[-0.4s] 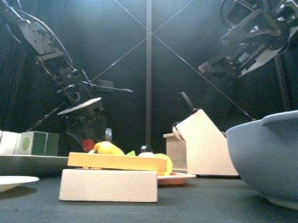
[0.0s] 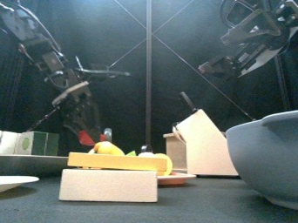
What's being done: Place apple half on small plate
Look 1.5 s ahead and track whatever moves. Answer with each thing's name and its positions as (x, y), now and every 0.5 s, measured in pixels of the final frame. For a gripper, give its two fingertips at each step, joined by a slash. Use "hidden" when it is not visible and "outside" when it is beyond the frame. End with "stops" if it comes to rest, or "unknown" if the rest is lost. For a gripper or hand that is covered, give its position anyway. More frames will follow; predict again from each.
red apple half: (90, 138) (41, 110) (20, 115) (18, 119)
left gripper: (96, 142)/(81, 140) (30, 107)/(52, 128) (3, 110)/(36, 137) (1, 113)/(33, 141)

